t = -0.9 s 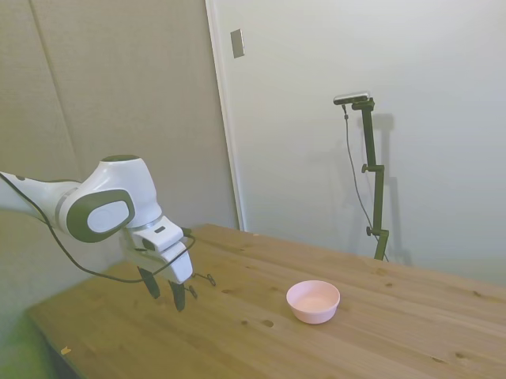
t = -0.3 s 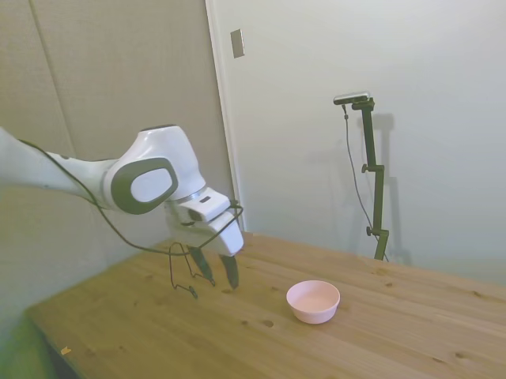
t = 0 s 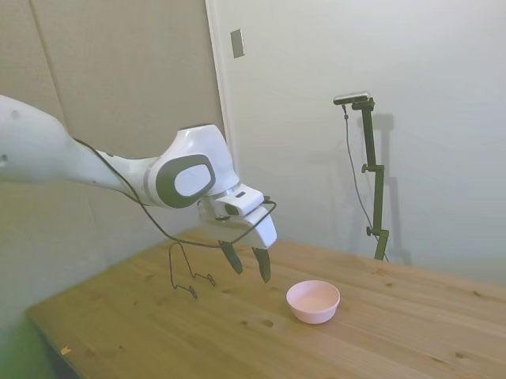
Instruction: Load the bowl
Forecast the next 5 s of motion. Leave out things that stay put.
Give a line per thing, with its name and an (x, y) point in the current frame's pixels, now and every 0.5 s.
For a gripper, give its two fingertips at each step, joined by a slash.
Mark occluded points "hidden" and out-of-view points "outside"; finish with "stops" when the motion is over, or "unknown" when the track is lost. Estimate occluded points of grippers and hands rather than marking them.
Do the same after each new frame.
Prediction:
pink bowl: (313, 302) (313, 302) (313, 302) (313, 302) (316, 303) (302, 294) (255, 268) (216, 260) (199, 255) (193, 256) (191, 260)
gripper: (265, 277)/(241, 270) (291, 285)/(268, 278) (307, 296)/(286, 288) (304, 295)/(289, 289) (302, 298)/(295, 295) (291, 287)/(291, 287) (233, 243)/(233, 243) (203, 246)/(203, 246) (183, 237)/(183, 237) (180, 239)/(180, 239) (180, 244)/(180, 244)

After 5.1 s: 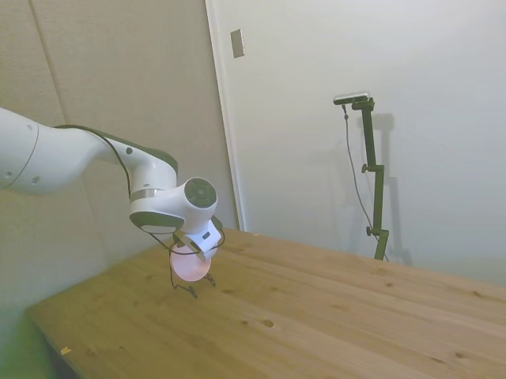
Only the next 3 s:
gripper: (180, 245)/(180, 245) (179, 248)/(179, 248) (181, 250)/(181, 250) (180, 248)/(180, 248) (180, 250)/(180, 250) (181, 250)/(180, 249) (186, 241)/(177, 233)

